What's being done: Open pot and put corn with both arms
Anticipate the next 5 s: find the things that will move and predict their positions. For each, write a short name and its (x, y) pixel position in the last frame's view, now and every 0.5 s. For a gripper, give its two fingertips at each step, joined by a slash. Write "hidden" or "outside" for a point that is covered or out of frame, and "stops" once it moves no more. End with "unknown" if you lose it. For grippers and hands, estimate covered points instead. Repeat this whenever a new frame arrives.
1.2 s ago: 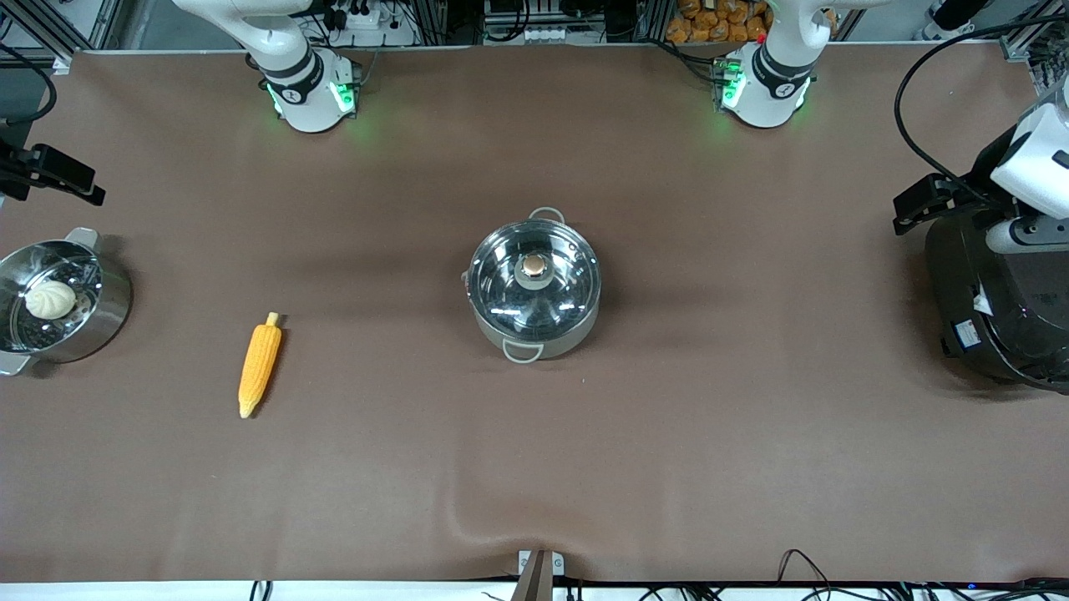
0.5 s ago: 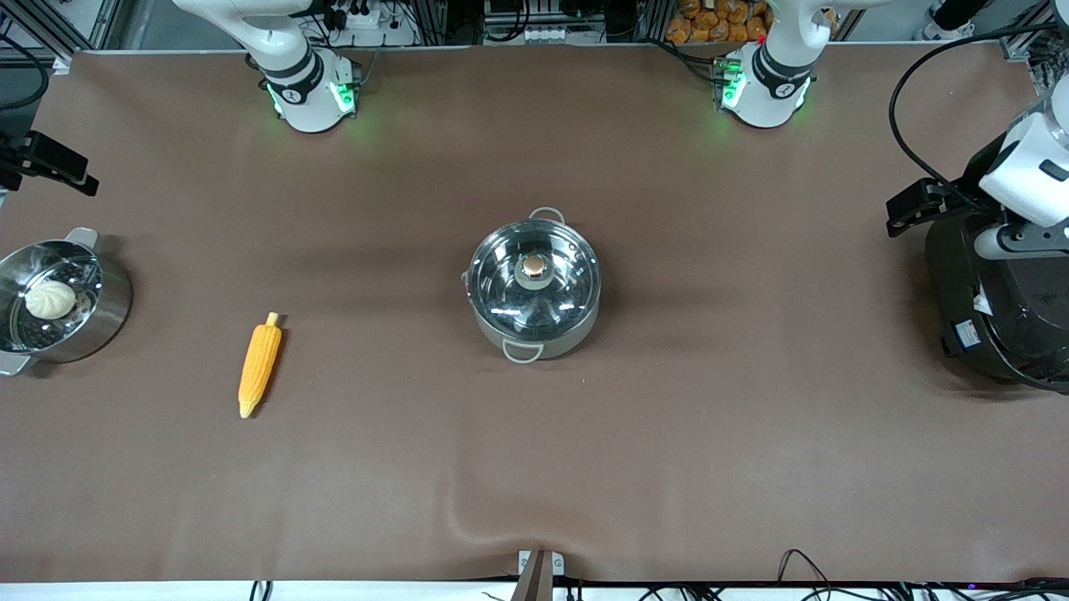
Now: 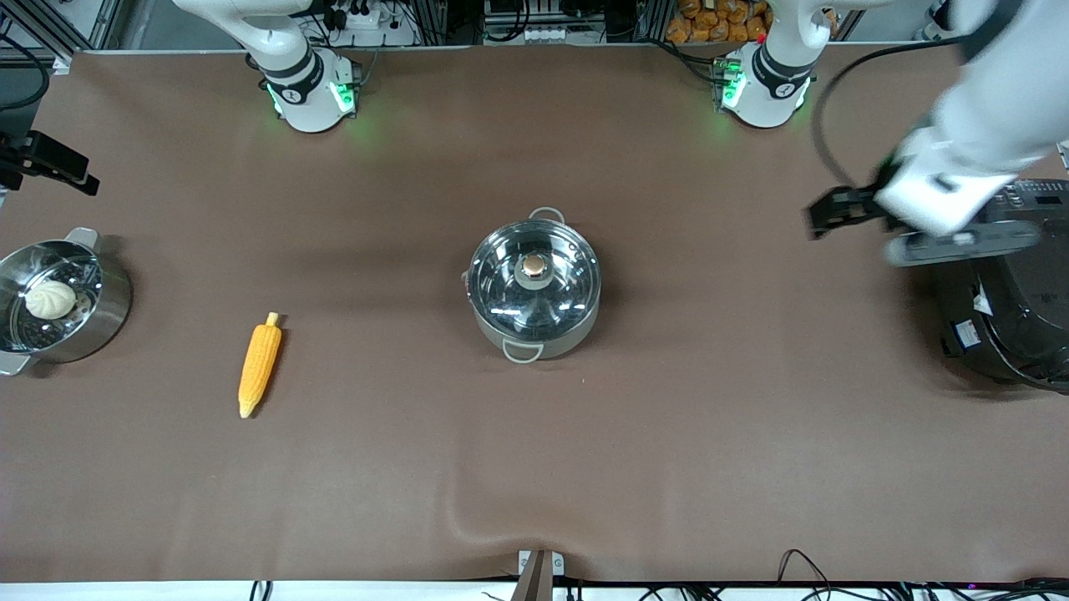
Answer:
glass pot lid: (533, 275) (533, 275) (533, 275) (533, 275) (533, 275) (547, 275) (585, 275) (623, 275) (735, 297) (761, 310) (757, 313)
yellow corn cob: (259, 366) (259, 366) (259, 366) (259, 366) (259, 366) (259, 366) (260, 366) (260, 366) (324, 339) (423, 303) (498, 280)
robot's left gripper: (814, 235)/(881, 227) (618, 264)/(674, 247) (525, 261)/(576, 246) (511, 265)/(557, 250) (515, 274)/(555, 262) (521, 276)/(545, 268) (518, 273)/(543, 266) (593, 261)/(623, 252) (748, 291)/(776, 285) (755, 308)/(779, 302) (755, 310)/(777, 304)
robot's right gripper: (24, 184)/(94, 189) (46, 198)/(113, 202) (140, 278)/(195, 281) (186, 315)/(236, 317) (216, 338)/(260, 342) (233, 350)/(275, 354) (240, 352)/(279, 355) (253, 353)/(273, 355) (292, 330)/(314, 327) (434, 286)/(452, 275) (481, 279)/(496, 266)

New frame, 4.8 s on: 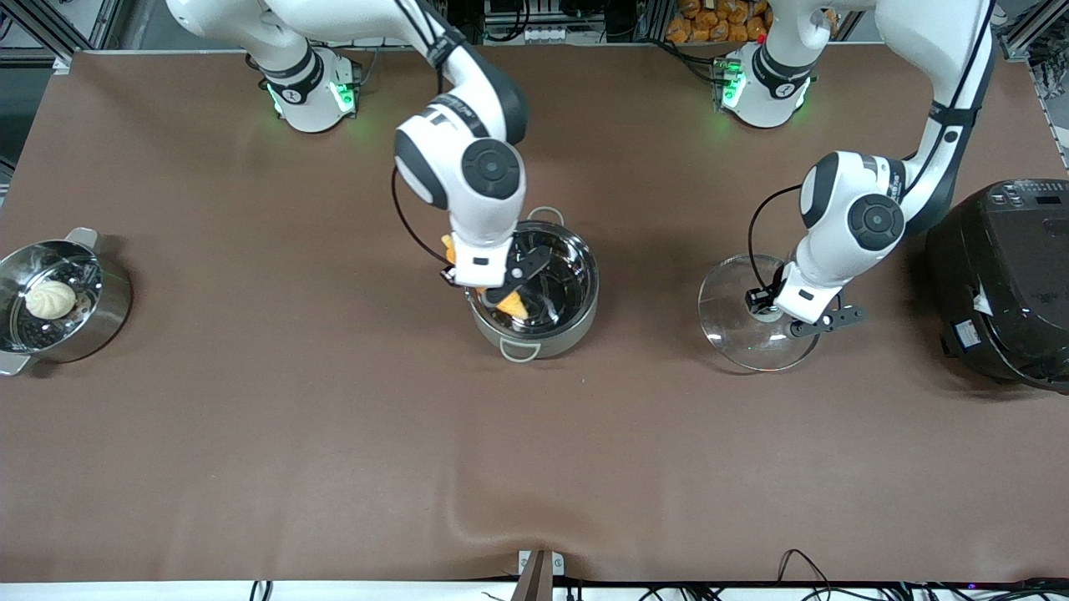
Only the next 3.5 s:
yellow corn cob: (488, 280) (517, 280) (524, 279) (524, 286) stops
robot's left gripper: (755, 309)/(778, 303) (750, 312)/(773, 306) (750, 319)/(777, 312) (822, 323)/(875, 306) (879, 281)/(944, 262) (889, 261)/(957, 251) (886, 243)/(954, 234) (884, 217)/(953, 209)
robot's right gripper: (467, 279)/(482, 267) (497, 281)/(512, 268) (506, 279)/(520, 267) (498, 287)/(531, 261) (447, 301)/(492, 278) (294, 333)/(350, 320) (176, 311)/(234, 305) (94, 256)/(159, 252)

